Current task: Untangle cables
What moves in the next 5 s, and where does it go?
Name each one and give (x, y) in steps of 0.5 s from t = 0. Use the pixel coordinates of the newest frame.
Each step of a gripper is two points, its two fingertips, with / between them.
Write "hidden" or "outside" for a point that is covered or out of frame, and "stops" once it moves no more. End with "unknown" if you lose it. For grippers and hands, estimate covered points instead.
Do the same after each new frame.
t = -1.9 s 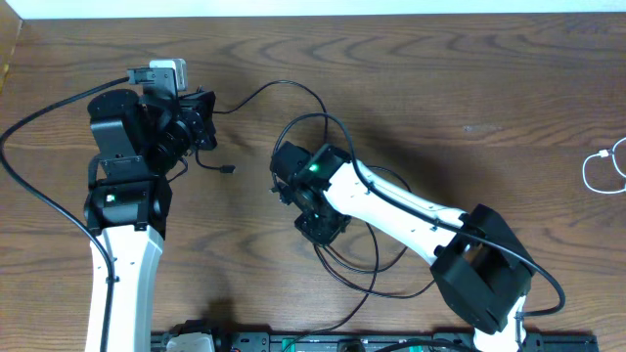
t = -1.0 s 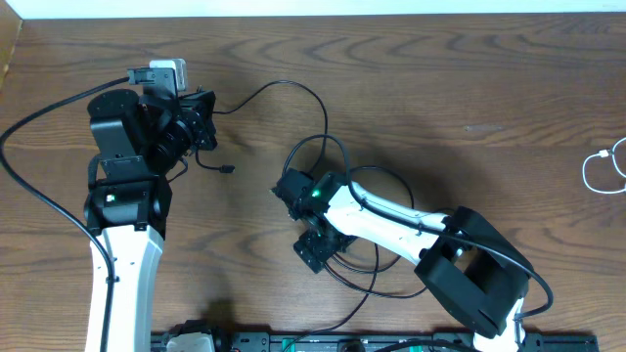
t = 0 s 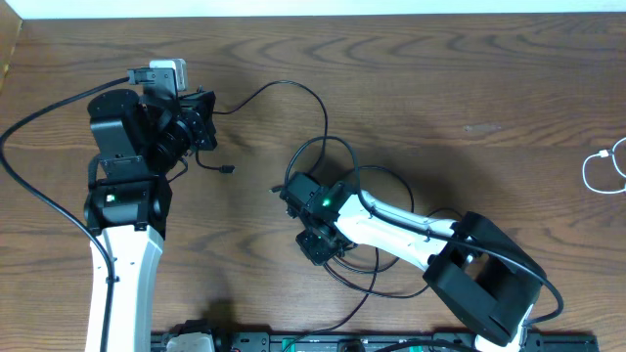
long black cable: (374, 257) (373, 258) (390, 231) (408, 204) (423, 186) (423, 205) (412, 210) (385, 262) (381, 266) (378, 261) (378, 260)
robot's right gripper: (313, 256)/(324, 249) (318, 254)/(318, 254) (317, 243)/(317, 243) (372, 83)/(372, 83) outside outside (473, 133)/(473, 133) (403, 195)/(403, 195) (348, 247)/(348, 247) (328, 265)/(329, 265) (308, 280)/(323, 260)

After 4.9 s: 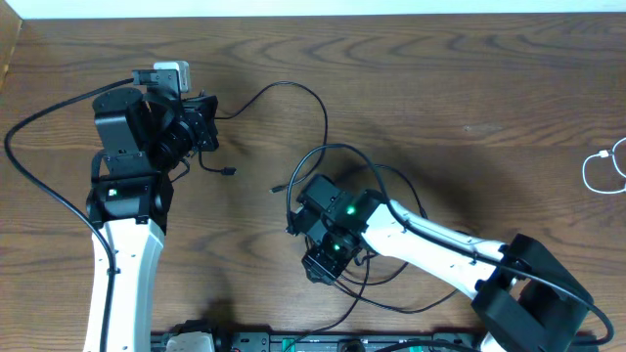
long black cable: (378, 260) (378, 260) (378, 260) (375, 250) (385, 165) (527, 117) (569, 103) (570, 106) (569, 112) (567, 117) (568, 125)
short black cable: (266, 135) (266, 135) (266, 135) (266, 135) (266, 135) (266, 135) (266, 135) (270, 133) (275, 131) (281, 129) (281, 129)
robot's left gripper: (212, 98)/(213, 98) (212, 98)/(213, 98) (212, 98)/(213, 98) (212, 98)/(213, 98) (212, 98)/(214, 98) (212, 98)/(214, 98) (212, 100)/(214, 100) (215, 103)/(216, 103) (230, 107)/(231, 107) (247, 104)/(249, 105) (248, 104)/(249, 105)
robot's right gripper: (310, 278)/(325, 259) (306, 279)/(320, 260) (319, 278)/(324, 272) (316, 262)/(316, 262) (406, 91)/(406, 91) (600, 44)/(600, 44) outside outside outside outside (620, 91)/(613, 142)

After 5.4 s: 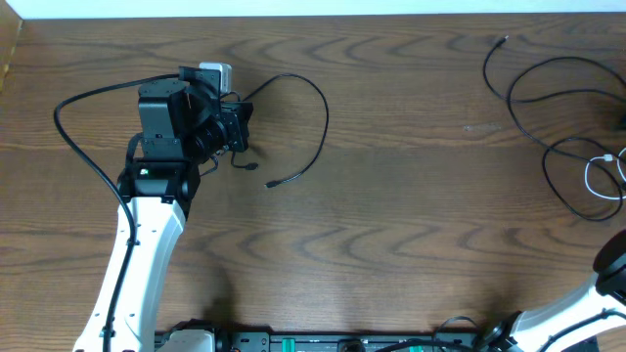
long black cable: (563, 125) (563, 125) (563, 125) (565, 126) (569, 131) (569, 149) (575, 160) (579, 166) (580, 168) (582, 174) (582, 174)
white cable: (606, 175) (606, 175) (606, 175) (607, 175) (608, 177) hidden hidden (613, 206) (612, 206) hidden hidden
robot's right gripper: (618, 130)/(624, 180) (496, 89)/(544, 92) (491, 110)/(529, 91) (495, 94)/(527, 86) (544, 103)/(544, 103) (613, 148)/(613, 148) outside outside (582, 105)/(620, 130) (526, 94)/(569, 92) (532, 66)/(571, 72)

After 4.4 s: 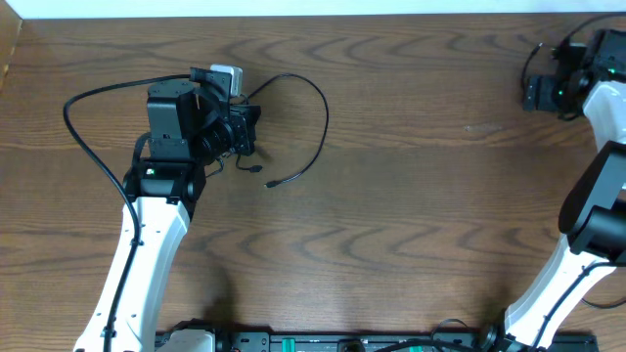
robot's right gripper: (527, 93)/(570, 95) (529, 74)/(572, 78) (522, 69)/(558, 81) (514, 81)/(548, 92) (525, 92)/(550, 97) (535, 99)/(535, 99) (543, 113)/(543, 113) outside outside (582, 148)/(588, 195) (553, 167)/(563, 211)

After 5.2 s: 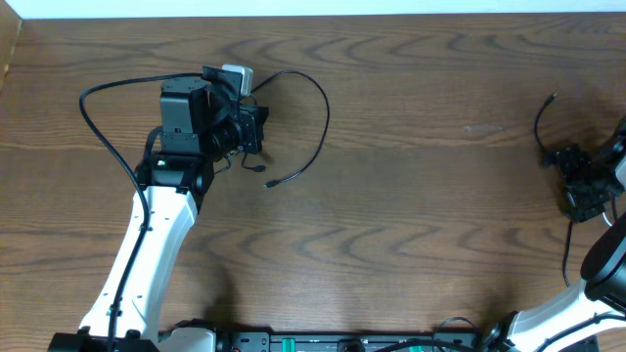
long black cable: (584, 186) (584, 186) (584, 186) (584, 186) (581, 188) (571, 191) (573, 166) stops
short black cable: (285, 128) (285, 128) (285, 128) (285, 128) (285, 128) (285, 128) (285, 129) (285, 128) (285, 128) (295, 139) (295, 138)
robot's left gripper: (264, 108)/(266, 109) (264, 108)/(266, 109) (264, 110)/(266, 110) (264, 110)/(266, 110) (264, 110)/(266, 110) (264, 110)/(266, 110) (264, 115)/(266, 115) (261, 113)/(263, 114) (270, 120)/(282, 124) (314, 100)/(316, 111) (198, 111)/(203, 109)
robot's right gripper: (544, 167)/(565, 209) (531, 179)/(552, 221) (557, 200)/(589, 242) (559, 191)/(589, 231) (567, 209)/(567, 209) (565, 185)/(565, 185) outside outside (469, 113)/(504, 123) (397, 131)/(437, 121) (349, 138)/(389, 121)

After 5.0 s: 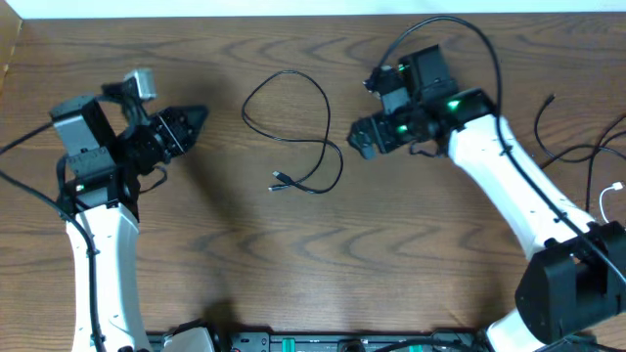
short black cable: (295, 138) (295, 138) (294, 138) (292, 138) (289, 138) (288, 139) (287, 142) (290, 169) (291, 175) (293, 177) (295, 181)
robot's left gripper: (198, 111)/(203, 109) (172, 124)/(179, 122) (173, 131)/(179, 128) stops
robot's right gripper: (349, 138)/(389, 121) (313, 130)/(351, 134) (310, 141)/(341, 137) (299, 162)/(329, 149) (299, 156)/(322, 149) (309, 147)/(319, 149) (320, 153)/(320, 153) (331, 178)/(331, 178) (316, 179)/(341, 162) (318, 181)/(343, 164) (321, 187)/(348, 169)

